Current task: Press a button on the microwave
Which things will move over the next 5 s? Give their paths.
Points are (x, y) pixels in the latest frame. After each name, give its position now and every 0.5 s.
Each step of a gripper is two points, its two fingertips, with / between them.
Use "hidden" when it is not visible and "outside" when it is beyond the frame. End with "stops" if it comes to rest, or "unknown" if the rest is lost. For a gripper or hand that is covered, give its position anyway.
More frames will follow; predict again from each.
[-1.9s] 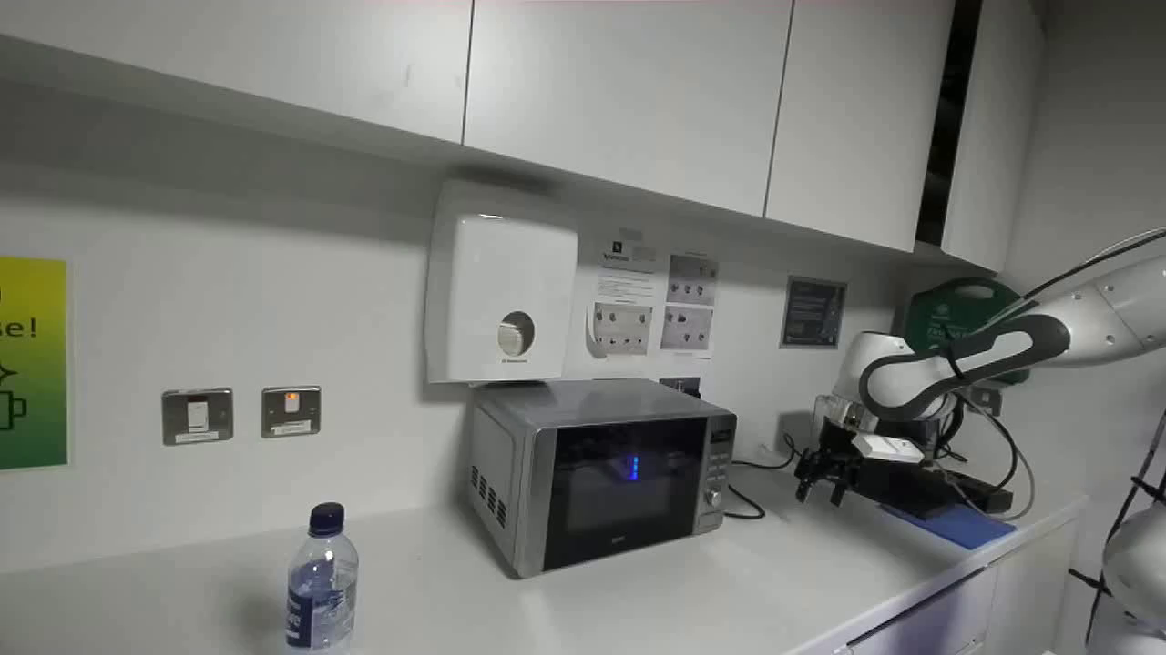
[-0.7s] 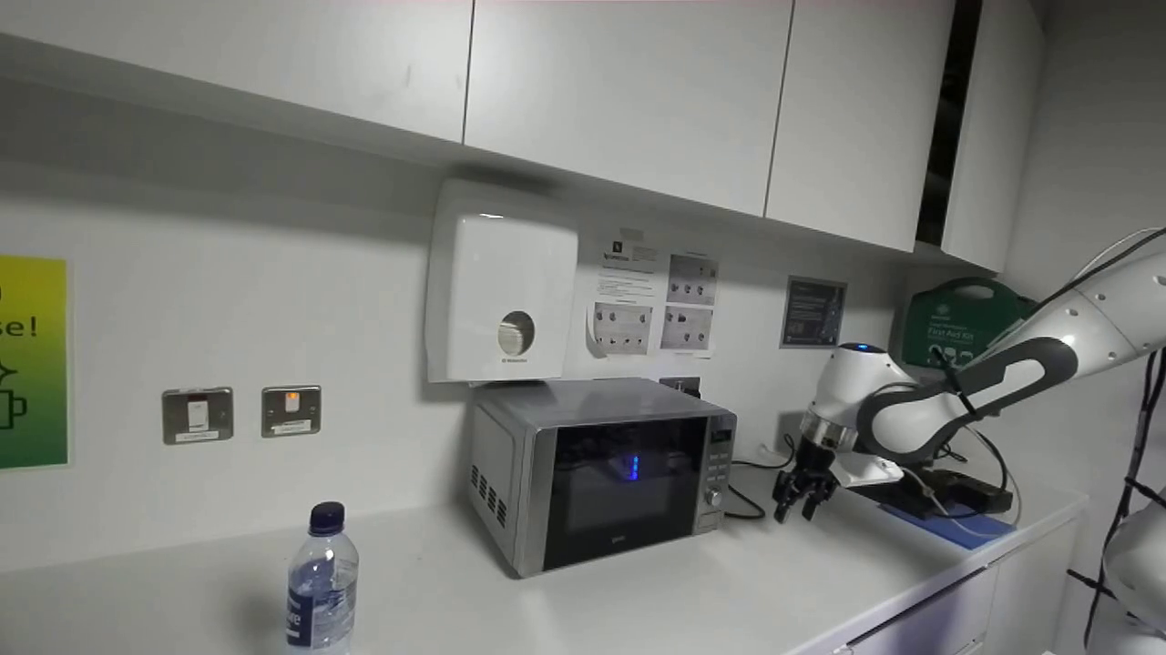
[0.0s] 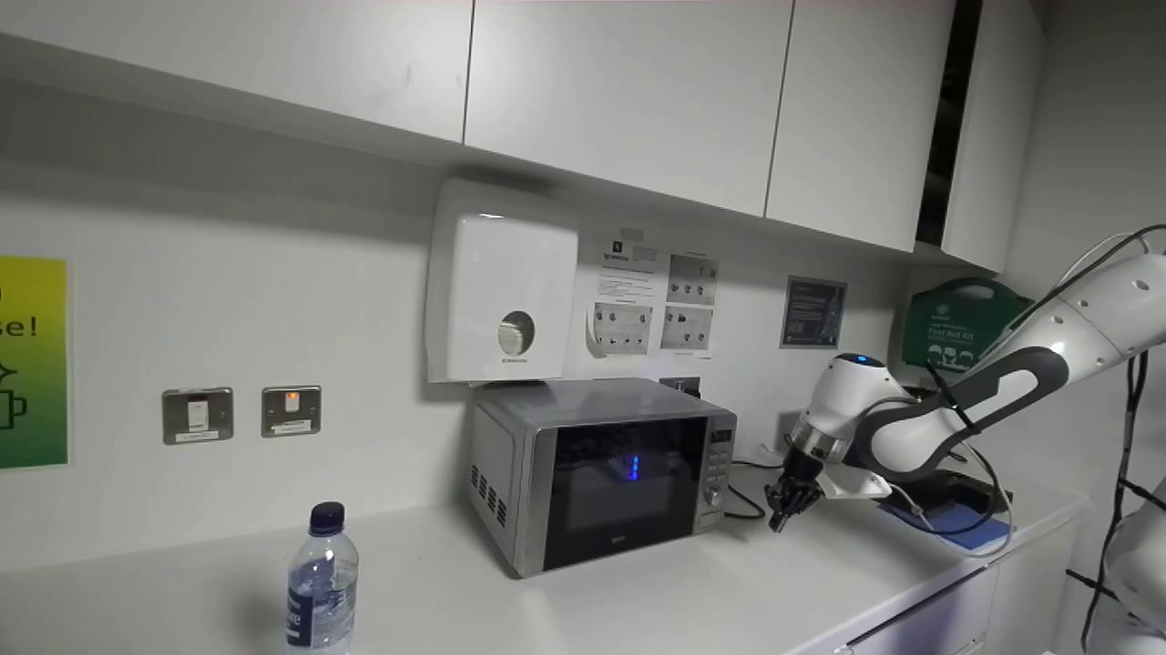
gripper: (775, 527)/(774, 527) (758, 533)/(758, 533) (759, 534)/(759, 534) (758, 555)/(757, 555) (758, 561)/(758, 561) (754, 556)/(754, 556) (749, 543)/(749, 543) (741, 544)/(741, 544) (731, 547)/(731, 548) (726, 548)/(726, 549) (724, 542)/(723, 542)

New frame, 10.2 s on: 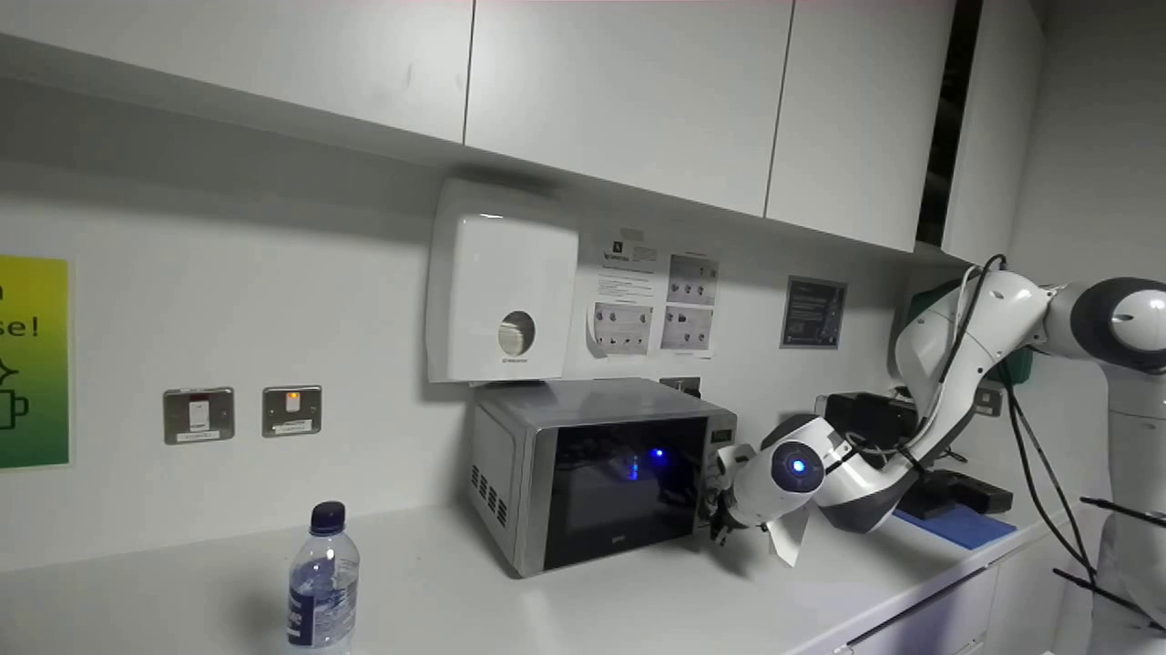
gripper: (712, 521)/(712, 521) (712, 519)/(711, 520) (712, 519)/(711, 520) (711, 519)/(711, 519) (711, 519)/(711, 519) (711, 519)/(711, 520) (703, 521)/(703, 521) (704, 536)/(704, 536) (711, 553)/(711, 553) (745, 554)/(745, 554) (769, 556)/(769, 556)

